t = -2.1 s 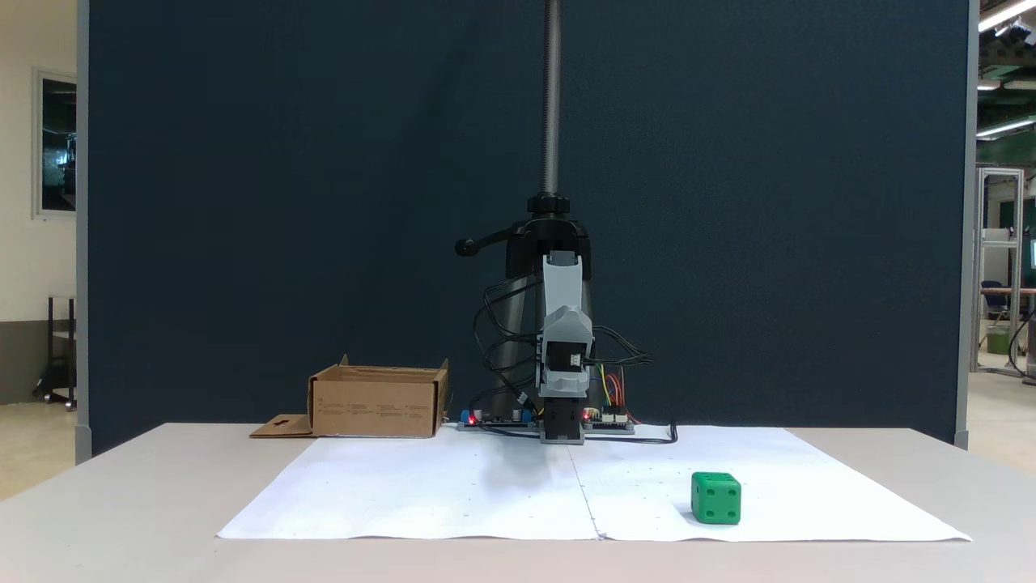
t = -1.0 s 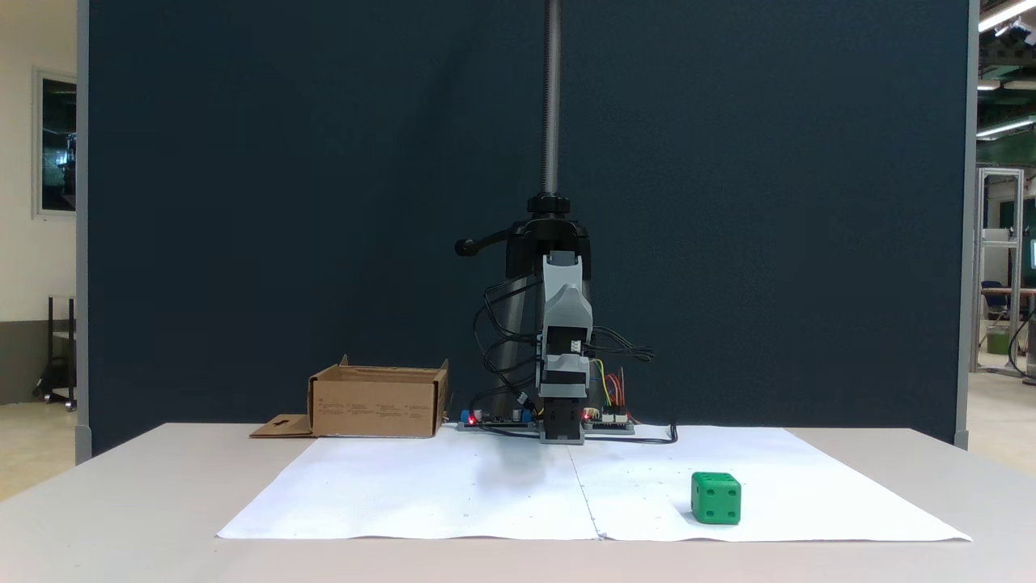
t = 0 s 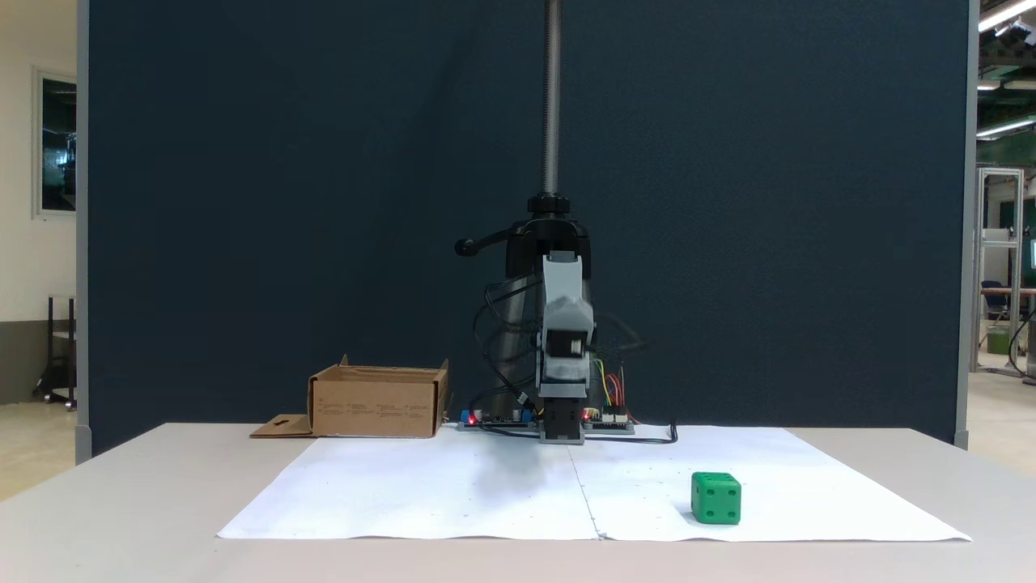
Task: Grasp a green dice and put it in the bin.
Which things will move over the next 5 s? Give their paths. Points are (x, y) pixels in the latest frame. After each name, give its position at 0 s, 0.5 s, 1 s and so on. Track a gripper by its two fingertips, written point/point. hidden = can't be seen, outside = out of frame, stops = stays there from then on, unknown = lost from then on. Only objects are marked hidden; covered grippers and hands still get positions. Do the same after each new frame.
green dice: (715, 497) (715, 497) (715, 497) (715, 497) (715, 497) (715, 497) (715, 497) (715, 497) (714, 497) (676, 459) (638, 420)
gripper: (573, 284)/(574, 336) (589, 292)/(589, 341) (642, 390)/(631, 406) (644, 429)/(642, 424) (716, 473)/(701, 462) (726, 494)/(712, 481) (731, 506)/(718, 490) (740, 520)/(726, 501) (738, 532)/(725, 513) (732, 528)/(725, 517) (666, 475)/(669, 472)

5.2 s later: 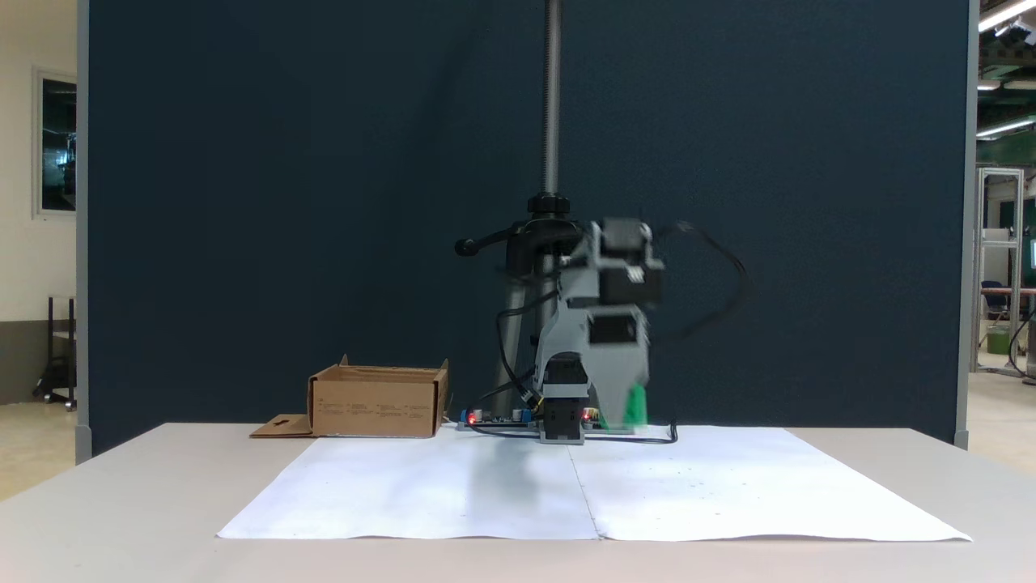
green dice: (623, 405) (473, 334) (376, 300) (361, 321) (375, 344) (385, 369) hidden hidden hidden hidden hidden
gripper: (614, 426)/(624, 428) (401, 309)/(427, 323) (332, 300)/(356, 312) (322, 309)/(341, 321) (345, 332)/(363, 342) (355, 364)/(375, 371) (339, 353)/(372, 367) (306, 305)/(338, 330) (368, 275)/(395, 315) (548, 352)/(551, 386) (566, 370)/(566, 411)

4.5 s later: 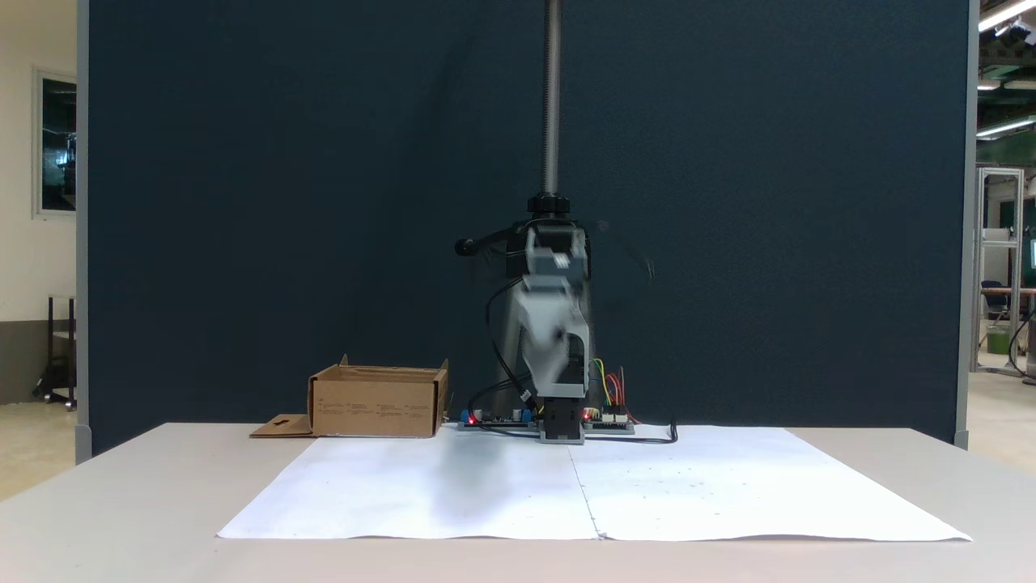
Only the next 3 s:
gripper: (548, 352)/(551, 386) (566, 370)/(566, 411) (563, 408)/(563, 449) (560, 354)/(560, 406) (563, 317)/(563, 372) stops

